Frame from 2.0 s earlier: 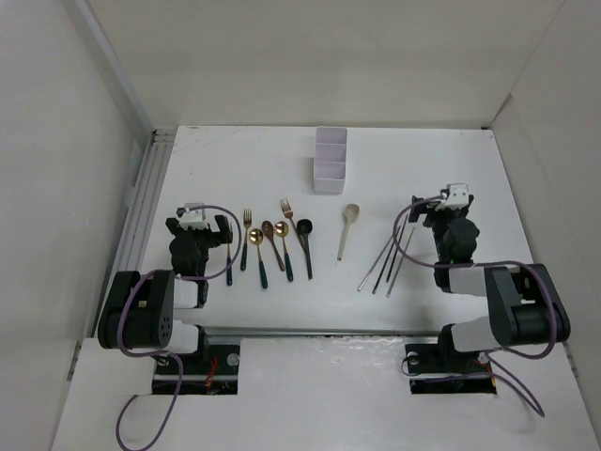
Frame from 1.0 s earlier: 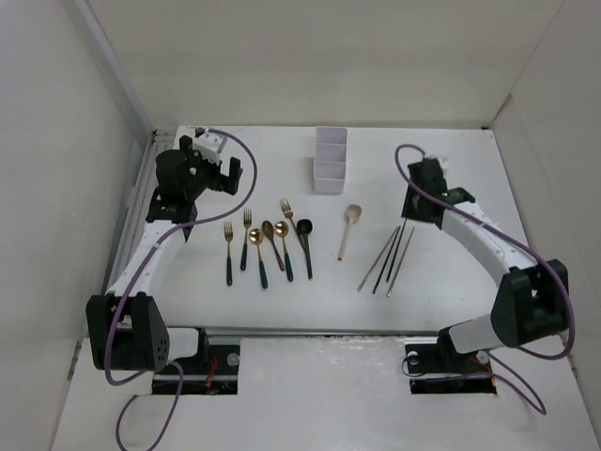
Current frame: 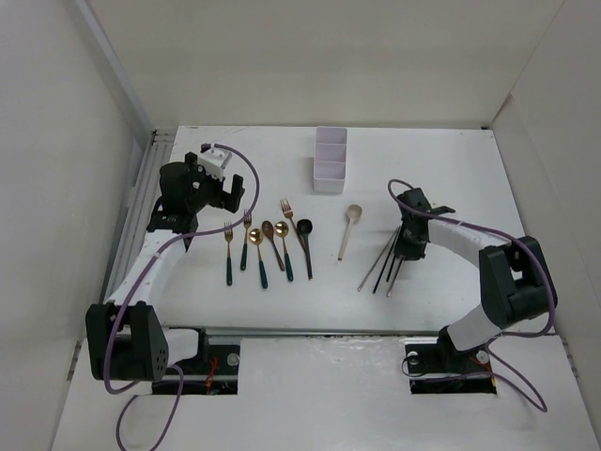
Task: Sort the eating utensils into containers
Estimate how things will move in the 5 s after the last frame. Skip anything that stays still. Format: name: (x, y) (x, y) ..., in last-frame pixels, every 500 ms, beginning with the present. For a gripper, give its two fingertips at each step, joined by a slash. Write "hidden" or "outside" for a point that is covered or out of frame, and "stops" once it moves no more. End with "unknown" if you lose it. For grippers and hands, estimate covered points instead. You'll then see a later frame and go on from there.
silver chopstick: (401, 262) (400, 262) (393, 221) (382, 158) (360, 108) (343, 106) (343, 124) hidden (349, 142) stops
robot's left gripper: (214, 173)/(244, 189) (212, 173)/(243, 189) (211, 173)/(242, 189) (210, 173)/(241, 188) (210, 177)/(241, 191) (206, 174)/(237, 186) (203, 170)/(235, 182) (202, 169)/(235, 181) (202, 172)/(235, 183) (197, 188)/(231, 189) (199, 193)/(233, 192)
robot's right gripper: (400, 256)/(405, 258) (402, 254)/(402, 254) (412, 243)/(412, 243) (426, 193)/(426, 193) (364, 105)/(364, 105) (342, 107)/(342, 107) (343, 122)/(343, 122) (339, 140)/(344, 140) (331, 140)/(362, 139) (376, 217)/(382, 218) (398, 250)/(403, 252)

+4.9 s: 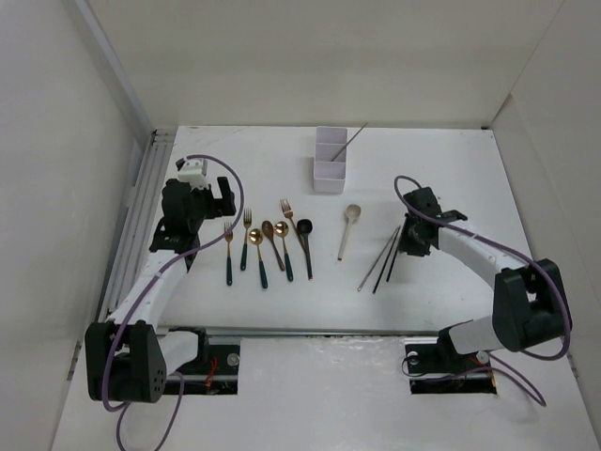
black chopstick: (397, 248) (396, 247) (396, 246) (404, 195) (371, 135) (342, 114) (343, 126) hidden (351, 144) stops
robot's right gripper: (401, 251)/(406, 252) (393, 250)/(399, 252) (396, 246)/(396, 246) (412, 202)/(412, 202) (360, 123)/(360, 123) (340, 120)/(340, 120) (342, 134)/(342, 134) (338, 142)/(349, 144) (364, 134)/(393, 139) (380, 241)/(397, 246) (384, 253)/(396, 256)

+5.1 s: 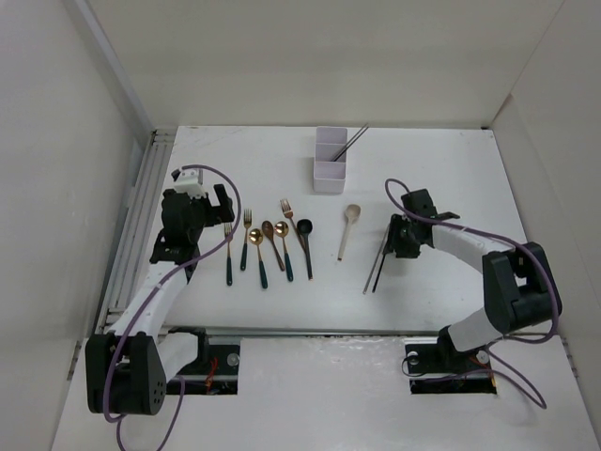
black chopstick: (384, 257) (384, 257) (384, 257) (384, 257) (384, 257) (390, 260) (398, 195) (360, 132) (338, 120) (342, 136) (354, 150)
robot's right gripper: (384, 252)/(395, 255) (379, 246)/(389, 248) (382, 249)/(392, 251) (386, 249)/(389, 249) (384, 251)/(387, 252) (389, 252)/(389, 252) (404, 191)/(404, 191) (357, 97)/(357, 97) (340, 117)/(340, 117) (330, 139)/(339, 140) (349, 126)/(375, 129)

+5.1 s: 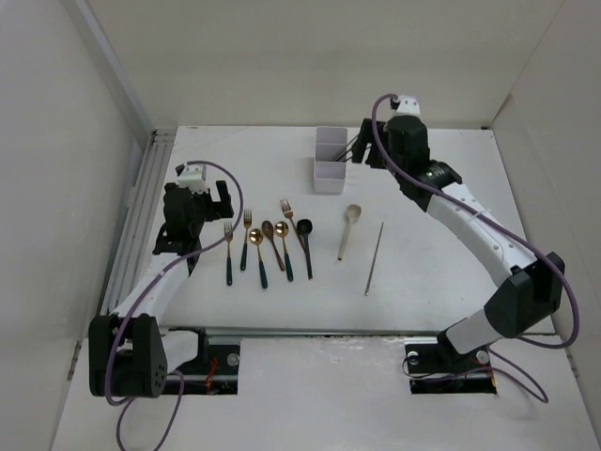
silver chopstick: (375, 259) (375, 259) (372, 259) (370, 244) (368, 204) (351, 160) (335, 116) hidden (350, 141) stops
robot's left gripper: (195, 195)/(229, 195) (192, 203)/(227, 202) (190, 209)/(225, 208) (191, 214)/(225, 212) (185, 214)/(219, 210) (170, 198)/(204, 192) (165, 194)/(199, 186) (163, 193)/(197, 185) (205, 201)/(231, 201) (289, 226)/(308, 241) (316, 243)/(325, 249)
robot's right gripper: (353, 147)/(379, 149) (363, 246)/(383, 247) (368, 252)/(369, 252) (373, 251)/(373, 251) (369, 179)/(369, 179) (334, 116)/(334, 116) (331, 115)/(331, 115) (329, 133)/(341, 134) (329, 158)/(356, 158) (360, 215)/(382, 219) (379, 209)/(401, 213)

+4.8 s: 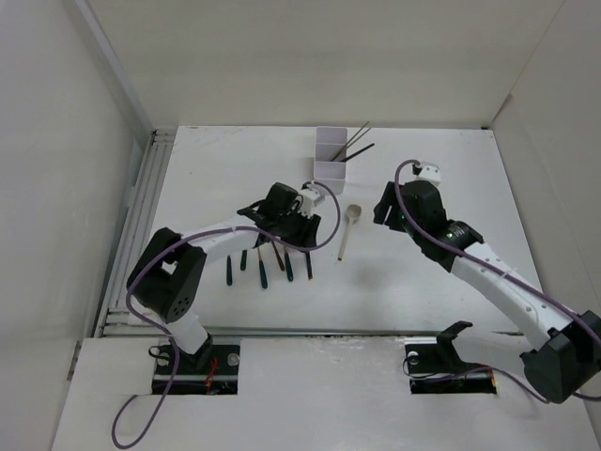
black spoon: (306, 246) (302, 245) (301, 245) (300, 245) (298, 245) (299, 234) (299, 180) (309, 133) (324, 109) (324, 126) (323, 136)
robot's left gripper: (306, 240)/(316, 246) (309, 235)/(320, 239) (302, 233)/(319, 241) (292, 232)/(304, 238) (296, 241)/(304, 245) (300, 243)/(302, 244) (305, 209)/(307, 210) (316, 110)/(319, 111) (328, 112)/(330, 113) (319, 114)/(328, 116) (297, 107)/(321, 115)
robot's right gripper: (376, 208)/(397, 212) (388, 211)/(410, 214) (390, 213)/(412, 215) (391, 217)/(413, 219) (393, 219)/(415, 221) (395, 219)/(418, 220) (398, 214)/(419, 215) (382, 160)/(401, 158) (390, 143)/(407, 142) (390, 144)/(417, 142) (380, 161)/(406, 162)

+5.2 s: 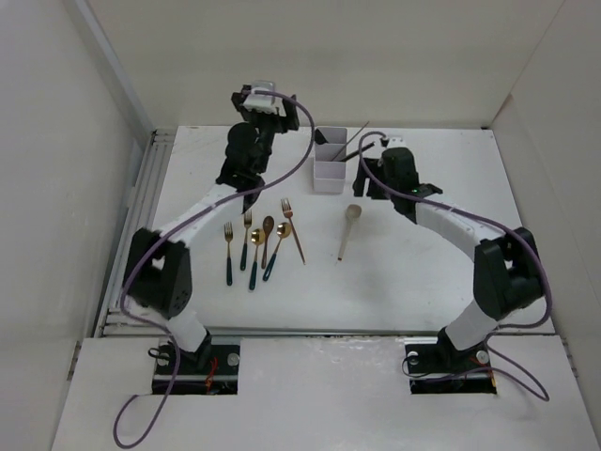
beige spoon: (348, 230) (349, 230) (350, 231) (352, 220) (345, 129) (336, 104) (336, 110) (328, 131) (324, 135) stops
robot's left gripper: (263, 92)/(293, 95) (209, 192)/(238, 190) (204, 201)/(232, 197) (208, 202)/(235, 199) (210, 193)/(237, 190) (212, 175)/(239, 172) (212, 173)/(239, 170) (215, 175)/(241, 171) (232, 204)/(252, 210) (250, 240)/(263, 251) (248, 259)/(257, 269)
robot's right gripper: (355, 185)/(379, 186) (344, 217)/(359, 219) (349, 226)/(351, 227) (350, 225)/(353, 225) (340, 114)/(343, 113) (329, 99)/(331, 98) (333, 101)/(335, 101) (329, 112)/(342, 109) (320, 115)/(339, 109) (340, 175)/(361, 169) (371, 185)/(393, 182)

